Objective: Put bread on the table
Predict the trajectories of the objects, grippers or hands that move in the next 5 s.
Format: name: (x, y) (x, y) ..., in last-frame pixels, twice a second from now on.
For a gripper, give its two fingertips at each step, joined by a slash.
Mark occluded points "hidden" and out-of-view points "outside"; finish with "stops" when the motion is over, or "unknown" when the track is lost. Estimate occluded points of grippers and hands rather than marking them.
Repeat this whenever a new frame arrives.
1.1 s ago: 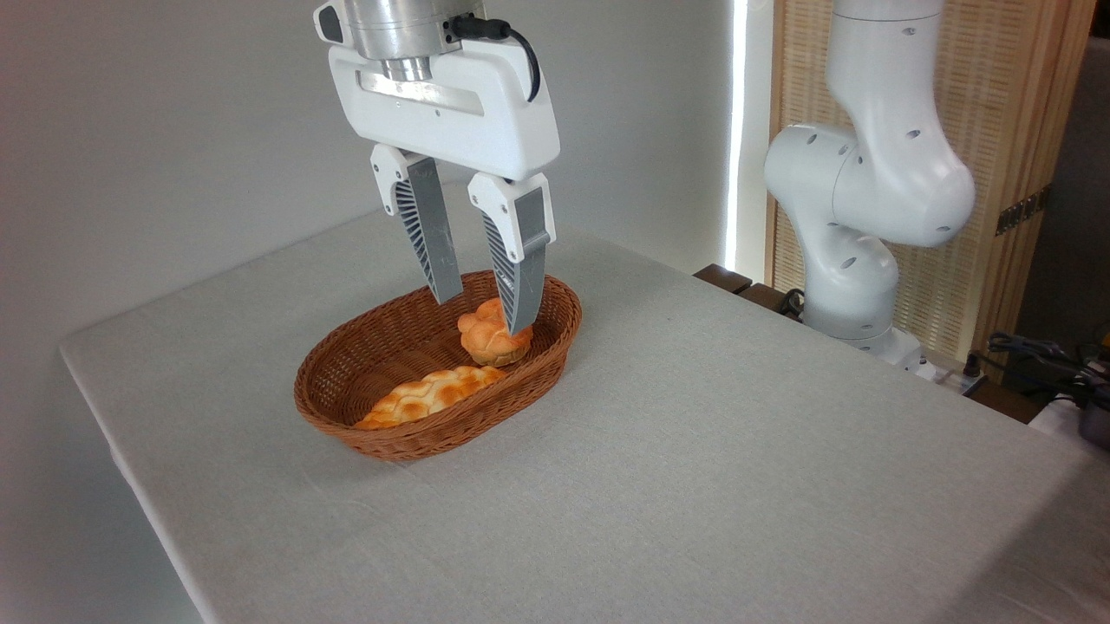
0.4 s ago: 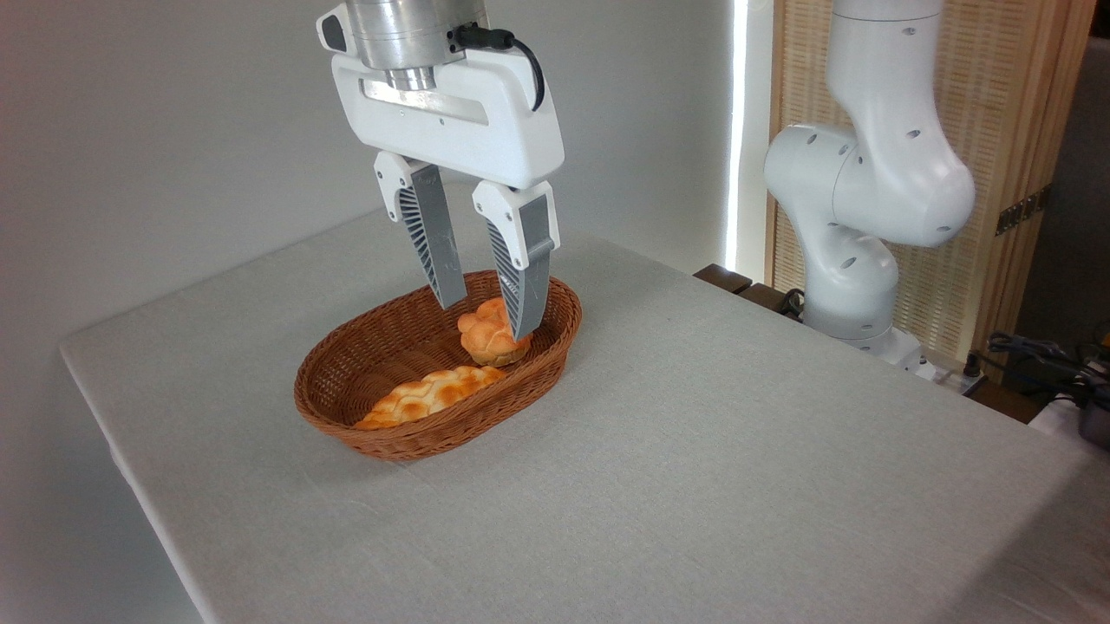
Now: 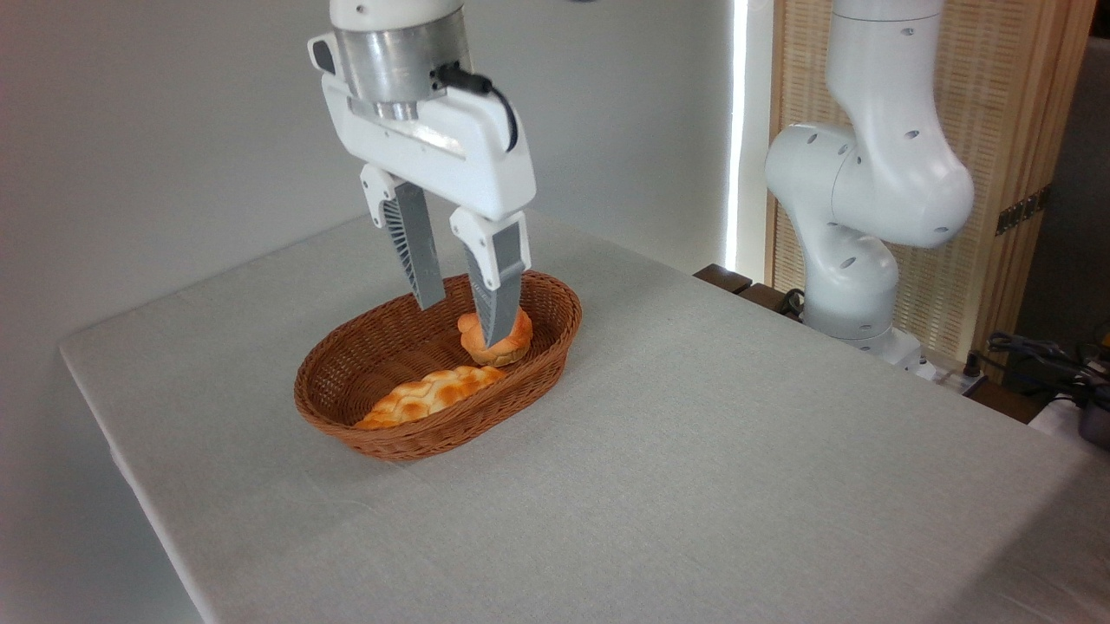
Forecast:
braided bread loaf: (430, 404) (430, 404) (430, 404) (430, 404) (430, 404) (430, 404) (428, 402) (428, 402) (425, 402) (415, 393) (413, 380)
robot gripper: (432, 307)/(496, 343) (432, 337)/(484, 375) (453, 365)/(500, 402) (451, 370)/(496, 407) (443, 369)/(486, 406) (435, 367)/(475, 406) (437, 374)/(474, 409) (437, 378)/(470, 413) (435, 380)/(460, 399) (425, 366)/(444, 384) (420, 349)/(439, 367)

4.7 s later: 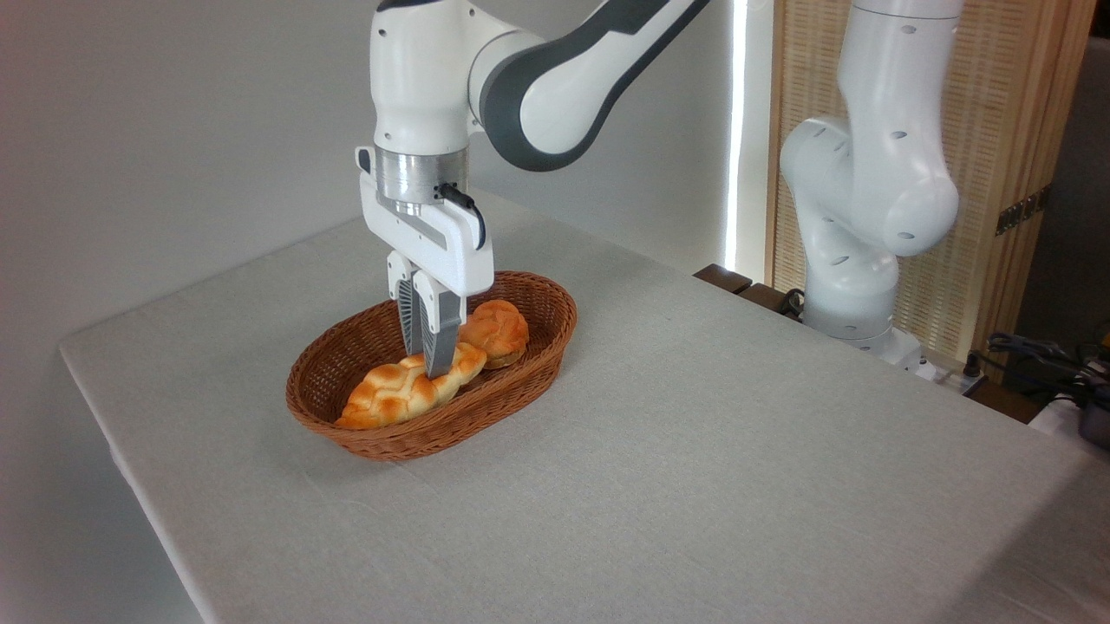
braided bread loaf: (409, 387) (416, 376) (447, 406) (478, 436) (508, 466) (509, 516) stops
robot gripper: (418, 357)/(437, 376) (421, 343)/(441, 361) (451, 366)/(472, 384) (480, 389)/(504, 407) (510, 413)/(536, 430) (501, 461)/(528, 476) (457, 394)/(519, 426) (425, 295)/(499, 324) (432, 312)/(508, 343) stops

